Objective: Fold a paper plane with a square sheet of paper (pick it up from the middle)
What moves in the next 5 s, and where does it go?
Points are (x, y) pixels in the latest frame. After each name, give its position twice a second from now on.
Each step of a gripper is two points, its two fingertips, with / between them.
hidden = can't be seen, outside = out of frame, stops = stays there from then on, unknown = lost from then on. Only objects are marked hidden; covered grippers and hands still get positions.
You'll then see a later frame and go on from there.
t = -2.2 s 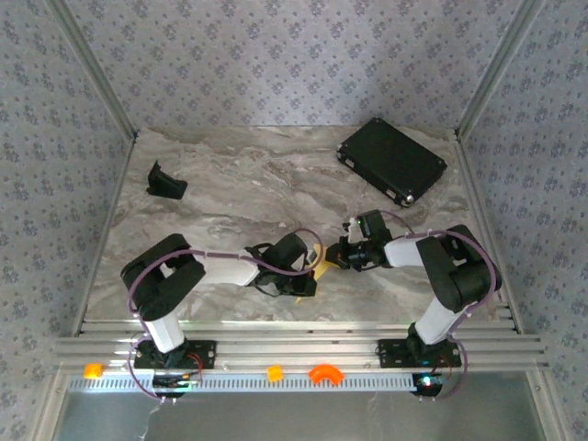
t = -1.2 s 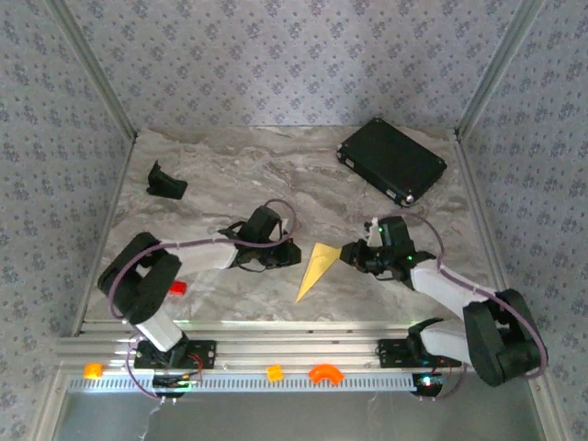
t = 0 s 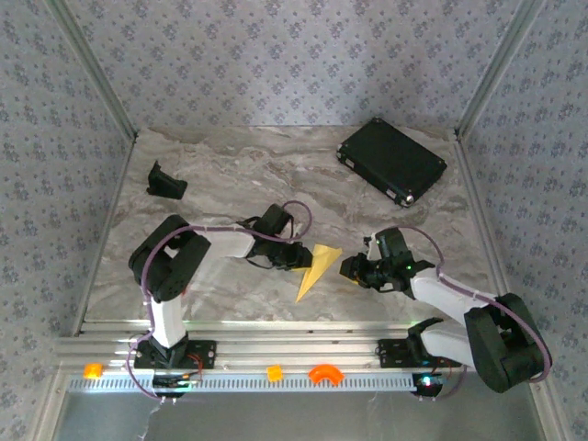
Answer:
yellow paper plane: (318, 266) (318, 266) (317, 264) (314, 264) (309, 265) (305, 265) stops
robot's left gripper: (307, 267)/(312, 266) (304, 262)/(311, 261) (310, 264)/(312, 264) (306, 254)/(307, 254) (301, 256)/(301, 256) (292, 260)/(301, 261) (295, 266)/(305, 268) (295, 266)/(305, 268) (294, 268)/(303, 270) (295, 270)/(304, 272) (296, 273)/(302, 274)
robot's right gripper: (339, 271)/(345, 275) (338, 271)/(343, 274) (336, 270)/(342, 274) (323, 261)/(331, 267) (315, 262)/(322, 267) (317, 265)/(318, 266) stops

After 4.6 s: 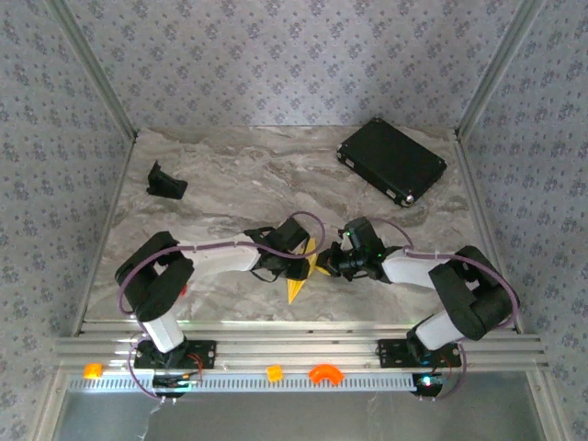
yellow paper plane: (302, 266) (302, 266) (294, 259) (286, 251) (281, 247) stops
robot's left gripper: (295, 270)/(303, 272) (296, 273)/(301, 274) (297, 275)/(300, 276) (285, 262)/(286, 262) (278, 254)/(278, 254) (275, 256)/(281, 256) (272, 257)/(284, 257) (271, 257)/(287, 256) (247, 240)/(270, 237) (166, 224)/(198, 211) (153, 229)/(185, 222)
robot's right gripper: (315, 265)/(316, 265) (315, 264)/(316, 265) (315, 263)/(316, 264) (329, 253)/(335, 260) (335, 260)/(343, 267) (335, 262)/(342, 269) (335, 262)/(343, 269) (346, 254)/(357, 262) (386, 232)/(405, 240) (407, 228)/(428, 233) (389, 215)/(417, 215)

